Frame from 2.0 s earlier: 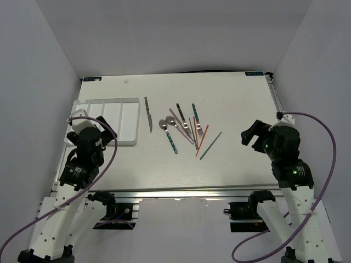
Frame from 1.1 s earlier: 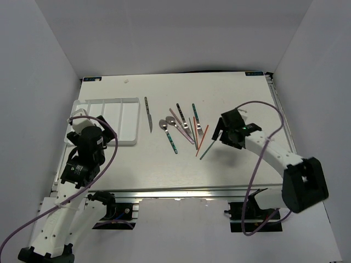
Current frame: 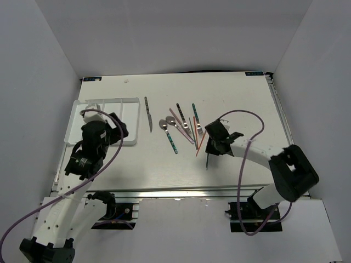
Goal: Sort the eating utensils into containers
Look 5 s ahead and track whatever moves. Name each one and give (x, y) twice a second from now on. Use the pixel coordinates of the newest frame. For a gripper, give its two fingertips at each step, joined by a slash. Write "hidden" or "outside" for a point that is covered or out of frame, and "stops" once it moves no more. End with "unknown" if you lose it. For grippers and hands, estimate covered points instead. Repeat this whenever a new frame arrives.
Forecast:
green chopstick: (209, 150) (188, 141) (172, 139) (145, 119) (130, 118) (122, 123) stops
orange chopstick: (202, 141) (202, 141) (202, 141) (202, 141) (202, 141) (202, 141) (202, 141) (207, 141) (216, 141) (209, 136) (192, 137)
robot's left gripper: (107, 131)/(125, 124) (159, 129)/(170, 127) (176, 132)/(176, 132) (138, 106)/(138, 106) (126, 112)/(127, 113) (112, 111)/(130, 111) (92, 128)/(112, 122) (99, 133)/(118, 127) (114, 132)/(132, 126) (165, 125)/(178, 124) (186, 128)/(192, 127)
robot's right gripper: (208, 151)/(208, 151) (187, 142)/(187, 142) (173, 140)/(173, 140) (186, 132)/(199, 134) (192, 136)/(206, 136) (194, 135)/(210, 137) (202, 140)/(210, 141) (207, 139)/(209, 140) (218, 138)/(218, 138) (206, 135)/(206, 135) (188, 137)/(188, 137)

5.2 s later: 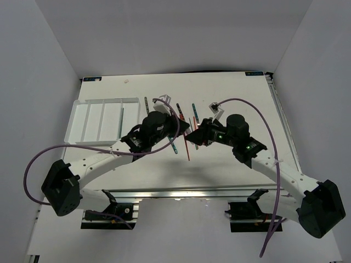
orange chopstick: (185, 138) (131, 114) (130, 121) (130, 126) stops
orange chopstick: (196, 132) (196, 132) (196, 132) (196, 132) (196, 132) (196, 132) (197, 133) (190, 129) (167, 117) (142, 112) (126, 121)
robot's left gripper: (188, 124)/(188, 124) (129, 103)/(129, 103) (122, 114)/(131, 115) (106, 111)/(125, 108) (103, 133)/(122, 129) (109, 132)/(128, 129) (120, 131)/(138, 128) (173, 129)/(186, 131) (187, 124)/(187, 124) (128, 105)/(128, 105) (120, 115)/(132, 115)
robot's right gripper: (185, 137)/(188, 136) (191, 135)/(203, 136) (194, 137)/(208, 136) (197, 132)/(203, 131) (191, 121)/(194, 120) (195, 122)/(197, 122) (195, 121)/(195, 121) (188, 106)/(188, 106) (179, 110)/(183, 110) (201, 109)/(214, 113) (202, 121)/(217, 122)

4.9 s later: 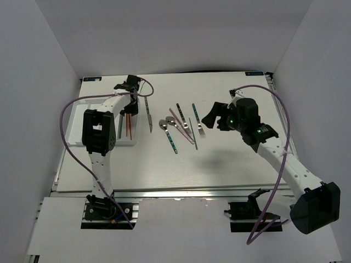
green chopstick: (193, 134) (193, 134) (193, 134) (193, 134) (193, 130) (184, 118) (169, 119) (129, 123) stops
robot's left gripper: (123, 115)/(131, 115) (104, 116)/(123, 112) (105, 136)/(124, 131) (107, 134)/(126, 130) (159, 134)/(173, 135) (187, 128)/(195, 129) (169, 120)/(169, 120) (127, 129)/(127, 129) (118, 127)/(133, 127) (106, 124)/(125, 120) (121, 129)/(138, 125)
robot's right gripper: (203, 120)/(217, 121) (195, 123)/(201, 122) (193, 130)/(198, 129) (193, 132)/(194, 132) (195, 129)/(195, 129) (185, 120)/(185, 120) (192, 113)/(204, 117) (204, 116)/(218, 118) (200, 118)/(215, 119) (194, 116)/(206, 115) (198, 120)/(198, 120)

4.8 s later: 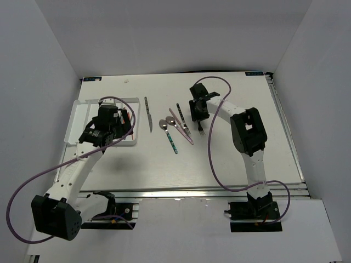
teal-handled fork: (199, 121) (199, 130) (177, 131) (139, 118) hidden hidden (110, 124) (110, 124) (110, 124) hidden (110, 124)
black-handled fork: (183, 119) (183, 119) (183, 119) (183, 119) (183, 119) (183, 119) (183, 119) (183, 119) (183, 119) (193, 125) (199, 124)
pink-handled knife: (182, 124) (182, 124) (182, 124) (182, 124) (182, 124) (182, 124) (182, 124) (182, 124) (182, 124) (186, 129) (192, 132)
robot's left gripper: (110, 132)/(129, 128) (143, 121)/(156, 116) (166, 117)/(173, 113) (151, 105)/(152, 104) (102, 95)/(103, 95) (100, 106)/(100, 106) (97, 109)/(110, 108) (80, 115)/(99, 106) (88, 127)/(106, 119) (121, 120)/(137, 114) (182, 112)/(193, 108)
robot's right gripper: (195, 121)/(201, 120) (199, 131)/(200, 131) (174, 131)/(175, 131) (170, 129)/(182, 126) (191, 130)/(204, 128) (192, 134)/(206, 132) (190, 134)/(204, 132) (182, 116)/(192, 115) (180, 115)/(184, 114) (191, 120)/(192, 120) (196, 114)/(197, 114)

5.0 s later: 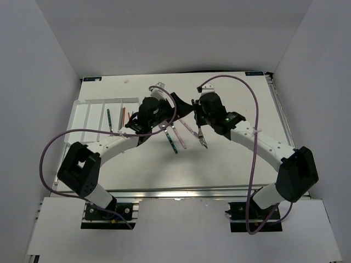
black-handled fork: (199, 124) (186, 121) (153, 106) (112, 116) (116, 118) stops
pink-handled knife: (193, 133) (193, 133) (193, 133) (193, 133) (193, 133) (193, 133) (193, 133) (194, 134) (197, 142) (189, 144) (152, 121)
robot's left gripper: (183, 112)/(194, 108) (194, 112)/(197, 110) (132, 83)/(134, 82) (103, 105)/(104, 105) (97, 105)/(108, 105) (78, 106)/(98, 99) (92, 134)/(110, 126) (99, 131)/(117, 124) (157, 126)/(170, 121) (184, 122)/(188, 120) (152, 101)/(154, 101)
robot's right gripper: (196, 116)/(197, 116) (192, 119)/(193, 119) (193, 123)/(208, 121) (201, 132)/(217, 129) (199, 134)/(214, 131) (193, 138)/(206, 135) (184, 127)/(191, 124) (188, 126)/(188, 126) (193, 127)/(193, 127) (183, 132)/(183, 132) (197, 128)/(211, 126)

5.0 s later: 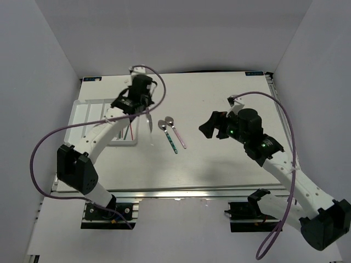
pink-handled knife: (149, 119) (89, 113) (74, 117) (75, 119) (77, 122) stops
robot's left gripper: (143, 98)/(145, 98) (82, 90)/(83, 90) (63, 93)/(64, 94) (64, 98)/(65, 98) (69, 102)/(71, 102) (64, 97)/(76, 98) (76, 80)/(93, 77) (100, 92)/(118, 84) (151, 99)/(161, 97) (143, 100)/(152, 97) (143, 107)/(148, 106)
robot's right gripper: (199, 127)/(214, 126) (204, 136)/(219, 134) (203, 145)/(216, 142) (202, 146)/(215, 144) (202, 147)/(215, 145) (201, 147)/(215, 145) (191, 141)/(206, 139) (180, 132)/(192, 130) (203, 144)/(216, 143) (206, 149)/(219, 148) (205, 150)/(218, 149)

